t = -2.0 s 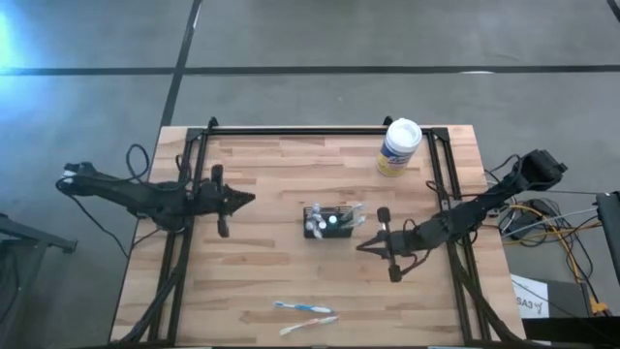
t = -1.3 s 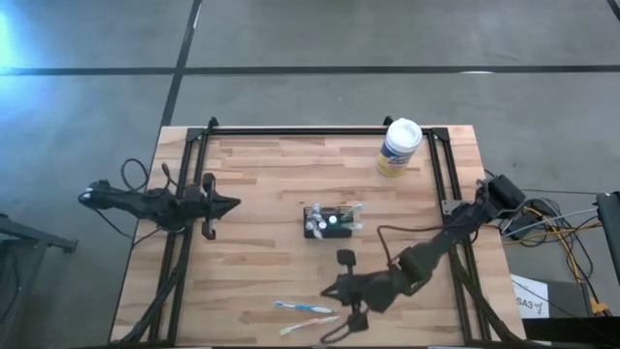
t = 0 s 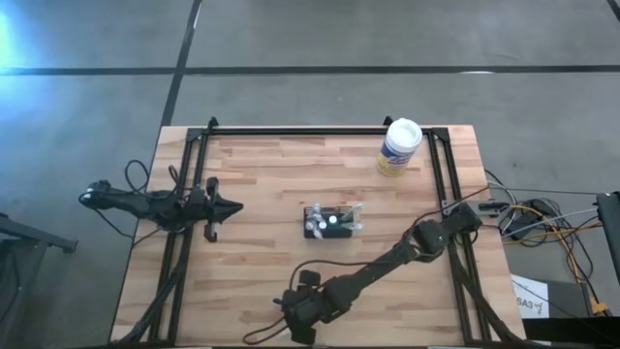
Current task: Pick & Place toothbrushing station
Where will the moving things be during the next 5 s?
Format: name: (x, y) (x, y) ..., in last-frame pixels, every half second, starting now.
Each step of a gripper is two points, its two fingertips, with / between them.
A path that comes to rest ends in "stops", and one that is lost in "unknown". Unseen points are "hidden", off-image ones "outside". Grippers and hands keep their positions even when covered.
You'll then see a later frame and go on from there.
blue and white toothbrush: (304, 307) (304, 307) (301, 299) (309, 283) (334, 265) (335, 244) (322, 233) (304, 233) (291, 232) (287, 229) (286, 227)
robot's left gripper: (242, 206)/(242, 208) (242, 208)/(242, 210) (242, 208)/(242, 210) (242, 208)/(242, 209) (242, 206)/(242, 208) (238, 199)/(238, 200) (255, 203)/(254, 215) (283, 208)/(282, 224) (289, 214)/(286, 232) (294, 219)/(293, 232) (293, 226)/(293, 229)
robot's right gripper: (293, 315)/(294, 303) (298, 308)/(300, 299) (294, 299)/(294, 299) (306, 273)/(306, 273) (332, 264)/(332, 264) (330, 240)/(330, 240) (318, 227)/(318, 227) (300, 231)/(300, 231) (285, 227)/(285, 227) stops

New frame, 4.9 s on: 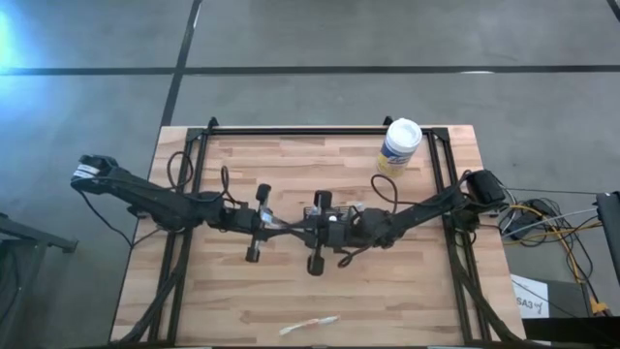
blue and white toothbrush: (286, 228) (285, 226) (285, 224) (286, 222) (292, 218) (330, 194) (352, 179) (349, 187) (345, 195) (343, 199) (342, 202)
robot's left gripper: (293, 225)/(292, 227) (292, 222)/(292, 224) (292, 221)/(292, 223) (293, 220)/(293, 222) (290, 216)/(289, 228) (269, 231)/(263, 246) (257, 237)/(250, 251) stops
robot's right gripper: (283, 226)/(283, 226) (281, 232)/(282, 224) (280, 229)/(283, 214) (278, 219)/(280, 211) (283, 219)/(283, 218) (328, 192)/(328, 191) (353, 179)/(353, 179) (349, 186)/(349, 186) (343, 197)/(342, 197) (340, 200)/(340, 200) (339, 202)/(339, 202)

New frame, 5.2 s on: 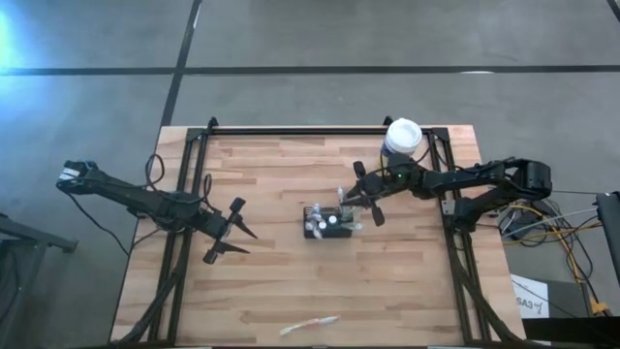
robot's left gripper: (256, 237)/(249, 251) (256, 238)/(248, 252) (256, 239)/(248, 253) (256, 240)/(248, 254) (256, 239)/(248, 253) (246, 217)/(246, 219) (233, 211)/(233, 212) (233, 209)/(233, 209) (235, 209)/(234, 210) stops
robot's right gripper: (339, 203)/(339, 201) (342, 204)/(338, 193) (347, 183)/(346, 171) (340, 188)/(340, 188) (340, 183)/(340, 183) (352, 226)/(352, 226) (349, 260)/(349, 259) (334, 282)/(334, 282) (326, 313)/(326, 312) (327, 328)/(327, 319) (333, 328)/(332, 314)

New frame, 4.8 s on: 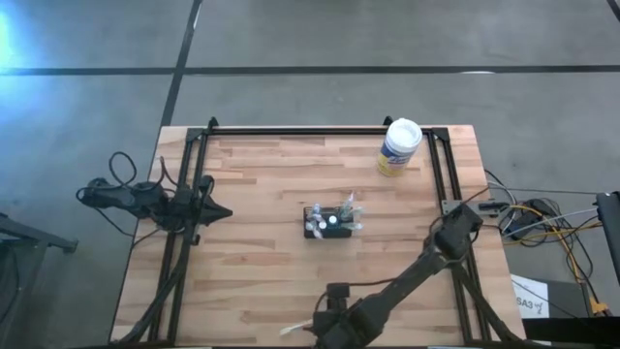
orange and white toothbrush: (309, 324) (309, 324) (309, 318) (306, 293) (284, 296) (293, 256) (283, 236) (277, 234) (276, 232) (278, 234) (279, 238)
robot's left gripper: (233, 214)/(233, 214) (234, 214)/(234, 215) (234, 214)/(234, 215) (236, 216)/(235, 217) (239, 225)/(239, 227) (238, 221)/(238, 223) (248, 210)/(245, 224) (259, 205)/(255, 223) (280, 220)/(275, 238) (278, 221)/(274, 237) (279, 228)/(278, 232)
robot's right gripper: (328, 326)/(328, 311) (333, 325)/(332, 313) (335, 318)/(334, 311) (333, 297)/(333, 296) (297, 295)/(297, 295) (297, 257)/(297, 256) (289, 238)/(289, 238) (282, 234)/(282, 233) (284, 232)/(284, 232) (287, 240)/(287, 239) (286, 239)/(286, 238)

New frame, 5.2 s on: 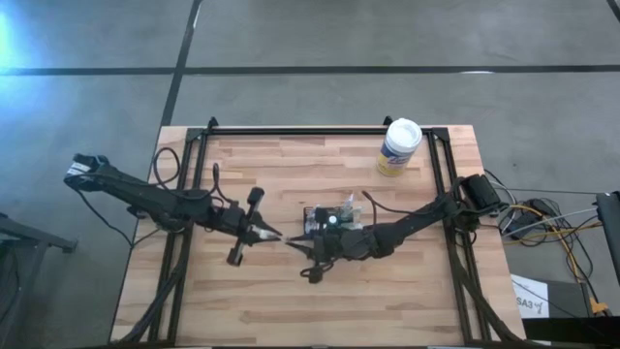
orange and white toothbrush: (279, 238) (270, 236) (305, 234) (340, 233) (353, 229) (352, 227) stops
robot's left gripper: (279, 232)/(278, 234) (273, 230)/(272, 233) (319, 247)/(319, 249) (357, 234)/(357, 236) (357, 215)/(357, 217) stops
robot's right gripper: (286, 239)/(286, 238) (308, 245)/(308, 235) (348, 228)/(348, 228) (365, 222)/(365, 222) (366, 225)/(366, 225) (363, 226)/(363, 226) (349, 229)/(350, 219) (352, 226)/(353, 215) (352, 225)/(353, 216) (350, 226)/(351, 217) (349, 220)/(350, 217)

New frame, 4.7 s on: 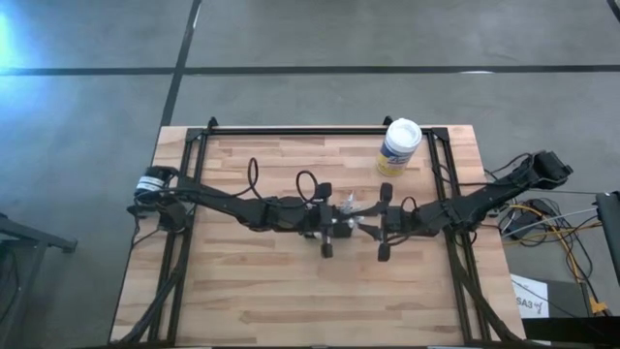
robot's left gripper: (357, 217)/(357, 219) (358, 218)/(358, 220) (339, 207)/(339, 226) (247, 187)/(246, 200) (233, 195)/(233, 195) (233, 210)/(233, 210) (239, 222)/(239, 223) (239, 224)/(239, 225) stops
robot's right gripper: (349, 222)/(350, 215) (349, 219)/(349, 218) (349, 218)/(349, 218) (350, 219)/(350, 219) (350, 222)/(350, 222) (342, 228)/(342, 228) (338, 217)/(338, 217) (340, 220)/(340, 219) (344, 217)/(345, 217) (344, 220)/(344, 220) (342, 223)/(342, 223)

